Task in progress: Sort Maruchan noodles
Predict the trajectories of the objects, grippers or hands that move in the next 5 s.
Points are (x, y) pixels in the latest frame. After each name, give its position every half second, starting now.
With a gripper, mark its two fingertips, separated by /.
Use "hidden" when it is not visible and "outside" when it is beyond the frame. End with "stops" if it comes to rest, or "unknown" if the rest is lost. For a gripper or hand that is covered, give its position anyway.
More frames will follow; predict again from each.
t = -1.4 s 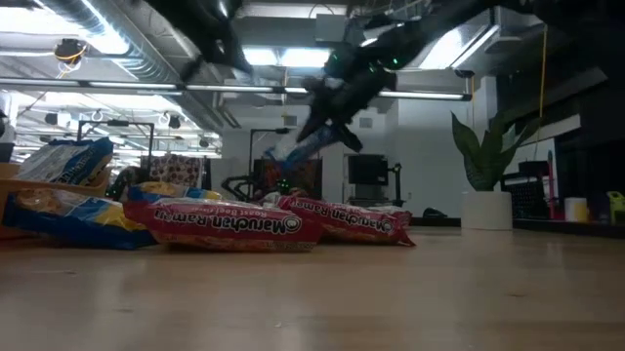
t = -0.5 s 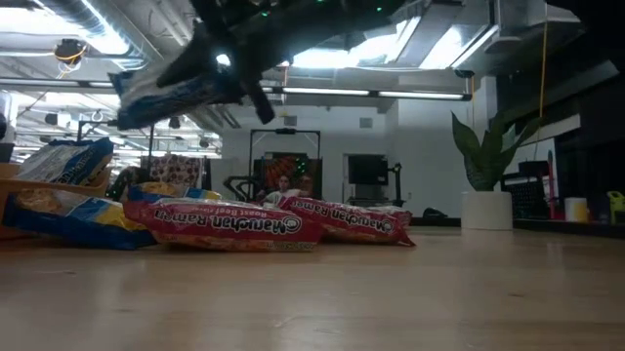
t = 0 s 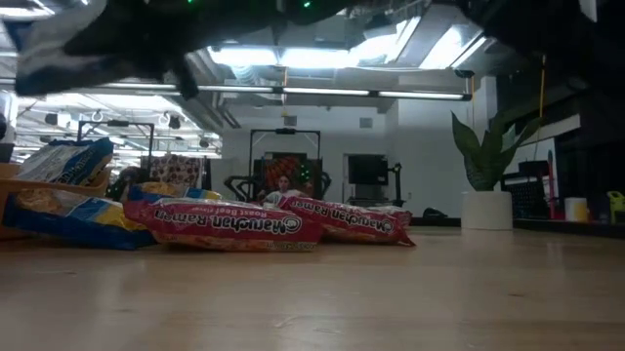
blue ramen packet: (70, 53) (67, 85) (63, 117) (61, 144) (63, 153) (42, 168) (34, 172) stops
blue ramen packet: (64, 166) (64, 167) (63, 169) (62, 171) (61, 176) (59, 186) stops
robot's left gripper: outside outside outside outside outside outside (179, 31)/(179, 31) (210, 70)/(214, 60) (230, 59)/(236, 50) (240, 147)/(247, 138) (220, 186)/(223, 181)
robot's right gripper: (71, 50)/(85, 63) (69, 98)/(91, 112) (75, 95)/(104, 113) (87, 104)/(100, 114) (82, 88)/(88, 94) (83, 90)/(102, 107) (256, 129)/(264, 134) (286, 162)/(296, 172) (301, 135)/(309, 158) (329, 119)/(325, 140) (301, 99)/(301, 116)

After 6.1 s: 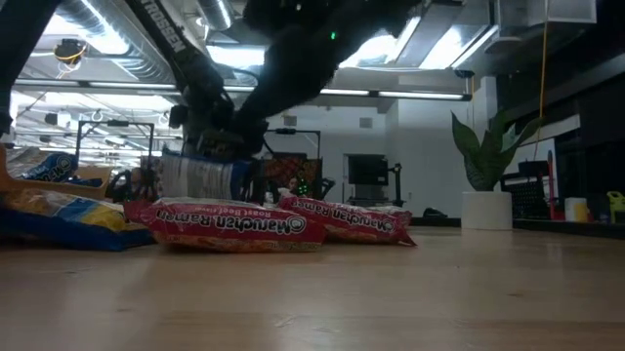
blue ramen packet: (205, 187) (206, 187) (206, 187) (206, 187) (195, 166) (177, 133) (74, 35) (41, 74) (15, 51) (17, 97) (19, 122)
robot's left gripper: (209, 225)/(209, 225) (213, 227)/(213, 227) (215, 227)/(215, 227) (217, 227)/(217, 227) (214, 225)/(214, 225) (197, 168)/(197, 168) (152, 90)/(152, 90) (133, 56)/(135, 51) (132, 55)/(134, 49) (135, 54)/(137, 47) (140, 50)/(142, 44)
robot's right gripper: (233, 125)/(235, 126) (214, 134)/(225, 134) (202, 163)/(217, 159) (211, 188)/(226, 180) (215, 185)/(220, 182) (187, 121)/(192, 121) outside (60, 32)/(69, 46) (27, 5)/(38, 21) (10, 74)/(22, 88) (15, 70)/(46, 111)

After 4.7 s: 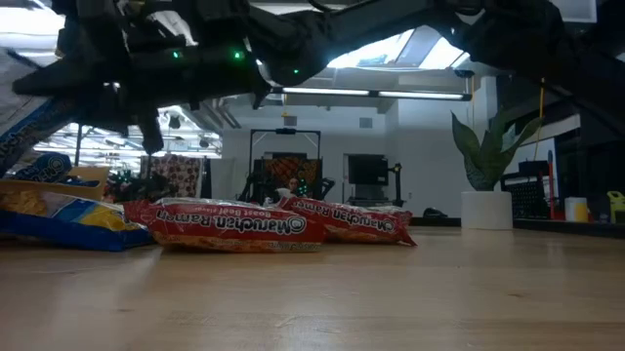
blue ramen packet: (25, 170) (25, 170) (25, 172) (25, 172) (25, 172) (23, 173) (18, 175) (11, 176) stops
blue ramen packet: (18, 115) (19, 127) (21, 139) (24, 140) (27, 141) (27, 142) (24, 142) (19, 141) stops
robot's left gripper: (137, 52)/(140, 46) (140, 50)/(142, 44) (128, 56)/(130, 49) (110, 74)/(113, 67) (101, 92)/(103, 90) (111, 134)/(111, 134) (65, 184)/(65, 184) (32, 184)/(32, 184) (108, 120)/(108, 120) (127, 62)/(130, 52) (125, 59)/(128, 47)
robot's right gripper: (14, 85)/(32, 106) (13, 73)/(43, 113) (36, 103)/(61, 127) (107, 94)/(122, 113) (206, 63)/(212, 80) (251, 95)/(253, 110) (270, 108)/(272, 121) (269, 103)/(269, 118) (242, 89)/(239, 107) (157, 145)/(167, 168) (119, 197)/(142, 217)

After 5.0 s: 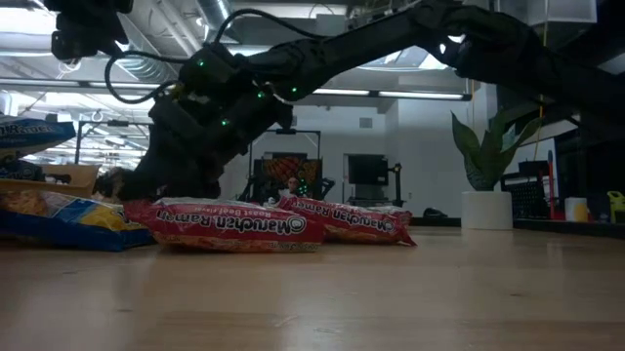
blue and yellow noodle packet: (70, 220) (93, 213) (117, 205) (140, 198) (117, 111) (85, 83) (79, 123) (61, 142) stops
robot's left gripper: (125, 59)/(128, 47) (127, 60)/(130, 49) (127, 60)/(130, 49) (127, 60)/(131, 49) (142, 11)/(148, 2) (132, 12)/(137, 4) (133, 30)/(139, 23) (123, 83)/(130, 78) (126, 82)/(132, 74) (206, 51)/(210, 41) (292, 76)/(294, 65)
robot's right gripper: (119, 197)/(142, 217) (98, 214)/(123, 239) (108, 222)/(116, 232) (162, 188)/(162, 188) (145, 100)/(145, 100) (112, 83)/(112, 83) (100, 106)/(102, 105) (77, 109)/(92, 104) (132, 84)/(143, 79) (331, 104)/(335, 104) (384, 175)/(401, 180)

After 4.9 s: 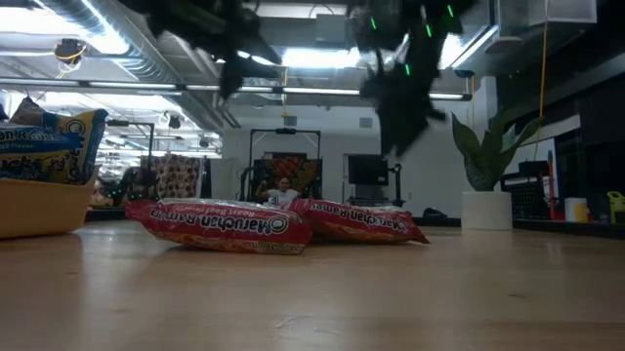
red ramen packet: (376, 216) (376, 216) (376, 216) (373, 216) (361, 215) (355, 176) (423, 95) (561, 34) hidden hidden hidden
robot's left gripper: (276, 74)/(278, 63) (324, 114)/(327, 104) (346, 183)/(352, 174) (338, 206)/(340, 204) (336, 209)/(336, 209) (327, 140)/(327, 140) (308, 68)/(308, 68) (301, 68)/(301, 67) stops
robot's right gripper: (383, 154)/(394, 156) (389, 202)/(424, 211) (377, 214)/(412, 227) (360, 209)/(392, 227) (367, 217)/(378, 224) (366, 190)/(367, 190) (415, 103)/(415, 103) outside outside outside outside

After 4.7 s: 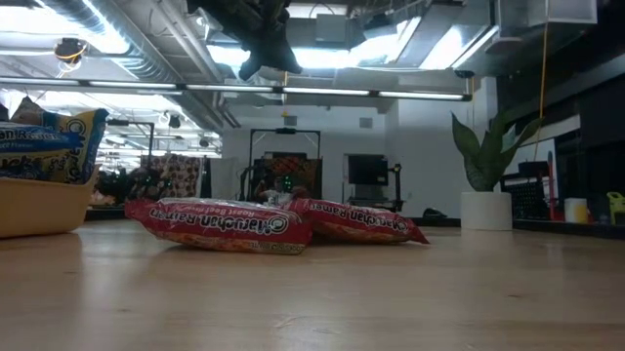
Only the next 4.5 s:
red ramen packet: (221, 226) (221, 226) (221, 226) (221, 226) (219, 226) (217, 225) (215, 224) (214, 224) (210, 223) (197, 223)
red ramen packet: (355, 221) (355, 221) (355, 221) (355, 221) (351, 220) (345, 219) (336, 221) (330, 222) (320, 220) (304, 210)
robot's left gripper: (300, 71)/(300, 71) (300, 70)/(300, 69) (282, 95)/(284, 89) (272, 117)/(273, 99) (304, 182)/(304, 181) (272, 229)/(272, 229) (267, 238)/(267, 238) (265, 242)/(265, 242) (269, 239)/(269, 239) (270, 202)/(270, 202)
robot's right gripper: outside outside (436, 89)/(464, 116) (385, 159)/(419, 181) (391, 163)/(424, 183) (381, 159)/(415, 182) (359, 202)/(397, 225) (334, 223)/(374, 250) (318, 210)/(348, 236) (317, 193)/(330, 207)

